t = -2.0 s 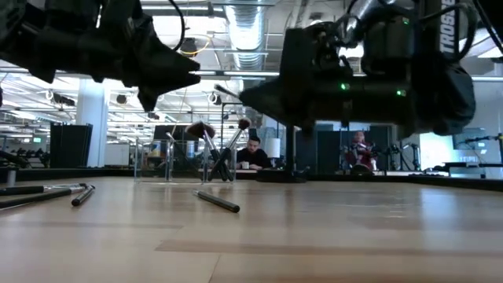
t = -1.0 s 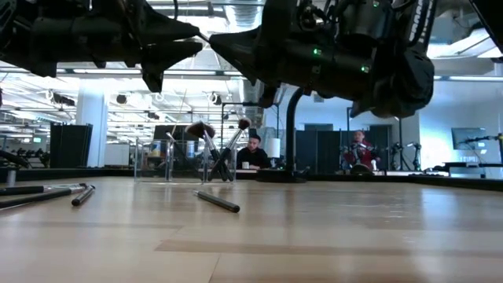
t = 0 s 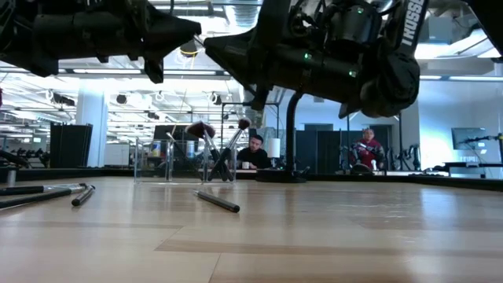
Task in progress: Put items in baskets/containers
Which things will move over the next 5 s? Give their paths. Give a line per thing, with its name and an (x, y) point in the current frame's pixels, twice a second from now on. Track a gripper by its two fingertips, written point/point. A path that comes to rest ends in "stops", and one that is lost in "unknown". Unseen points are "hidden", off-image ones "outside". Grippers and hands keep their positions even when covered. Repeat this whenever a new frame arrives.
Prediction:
slim black makeup brush: (212, 52) (209, 47) (191, 89) (182, 111) (176, 126) (173, 139) (174, 145) stops
robot's left gripper: (201, 30)/(201, 29) (197, 23)/(197, 23) (179, 61)/(179, 61) (175, 78)/(175, 78) (167, 97)/(167, 97) (165, 113)/(168, 111) (178, 79)/(181, 74) (180, 72)/(182, 66) (182, 44)/(182, 36) stops
robot's right gripper: (205, 44)/(205, 50) (220, 76)/(227, 89) (232, 74)/(237, 87) (231, 87)/(236, 98) (231, 91)/(236, 101) (231, 91)/(236, 104) (209, 157)/(222, 158) (205, 134)/(220, 140) (196, 173)/(217, 175) (184, 207)/(206, 206) (204, 216)/(206, 215)

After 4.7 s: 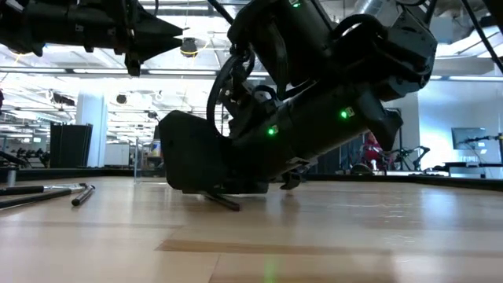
robot's left gripper: (182, 41)/(182, 33) (182, 41)/(182, 33) (171, 7)/outside (168, 2)/outside (188, 27)/(182, 16) (191, 16)/(186, 4) (191, 9)/outside outside outside outside (202, 8)/(202, 8)
robot's right gripper: (196, 216)/(211, 214) (197, 200)/(198, 200) (198, 52)/(198, 52) outside outside outside outside outside outside outside outside

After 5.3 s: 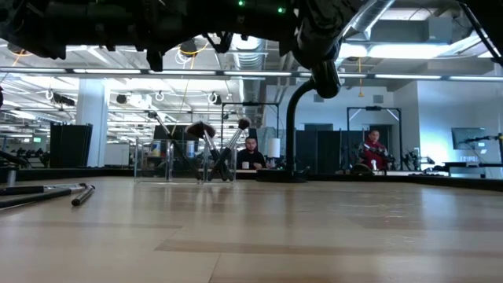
fine-tipped black makeup brush: (196, 20) (197, 27) (196, 31) (189, 57) (177, 72) (180, 119) (177, 127) (175, 135) (172, 144) stops
robot's left gripper: (204, 26)/(204, 25) (204, 32)/(204, 32) (203, 36)/(203, 35) (196, 66)/(196, 65) (182, 79)/(182, 79) (182, 115)/(183, 115) (183, 131)/(184, 131) (185, 100)/(191, 96) (138, 114)/(137, 105) (69, 182)/(66, 178) (84, 158)/(83, 153)
robot's right gripper: outside/(163, 4) (163, 4)/(171, 16) outside/(189, 12) (215, 10)/(226, 18) (223, 16)/(234, 22) stops

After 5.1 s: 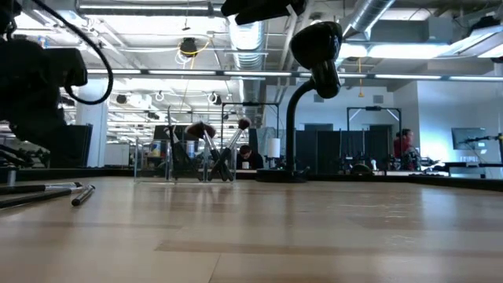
black brush with silver ferrule: (36, 188) (36, 188) (37, 188) (37, 188) (34, 186) (55, 140) (92, 63) (138, 21) (158, 64) (152, 43) (141, 2)
robot's left gripper: (80, 157)/(79, 152) (64, 174)/(65, 172) (78, 194)/(81, 194) (76, 195)/(77, 197) (81, 195)/(81, 195) (106, 141)/(106, 141) (141, 52)/(141, 52) outside (180, 57)/(181, 57) (192, 61)/(192, 60) outside
robot's right gripper: (224, 15)/(235, 22) (222, 14)/(233, 22) (222, 14)/(233, 23) (222, 14)/(233, 23) (222, 14)/(233, 23) (221, 14)/(233, 23) (219, 12)/(230, 21) (216, 13)/(228, 23) (215, 9)/(226, 19) (213, 10)/(225, 20) outside/(201, 4)

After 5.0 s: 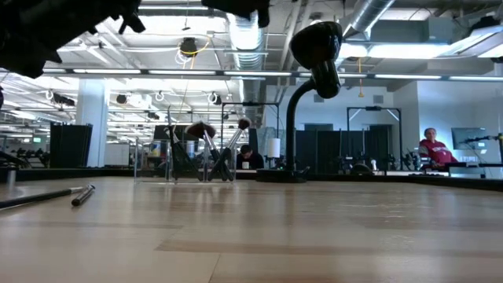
black brush with silver ferrule: (141, 2) (134, 0) (135, 0) hidden hidden (169, 2) (163, 70) (155, 109) (155, 127) (157, 140) (159, 150)
robot's right gripper: outside/(201, 4) outside/(145, 2) outside outside (139, 0)/(140, 1) outside (159, 72)/(160, 73) (150, 120)/(151, 120) (147, 120)/(156, 121) (145, 106)/(161, 108) (144, 73)/(162, 75)

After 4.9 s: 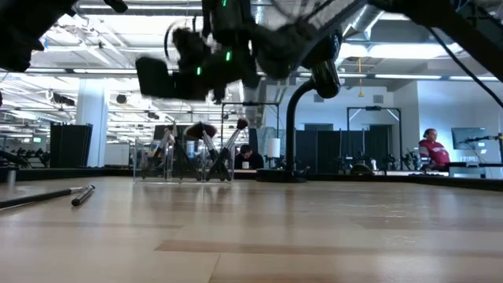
thin black liner brush: (83, 196) (83, 196) (83, 196) (88, 195) (112, 193) (120, 192) (124, 191) (127, 191) hidden hidden hidden
long black makeup brush: (38, 197) (37, 198) (35, 198) (32, 199) (17, 201) hidden hidden hidden hidden hidden hidden
robot's right gripper: (146, 93)/(165, 95) (152, 46)/(170, 53) (95, 170)/(123, 170) (78, 188)/(104, 188) (105, 199)/(128, 195) (108, 214)/(131, 208) (121, 228)/(135, 224) (134, 179)/(135, 179) (246, 41)/(247, 41) outside outside

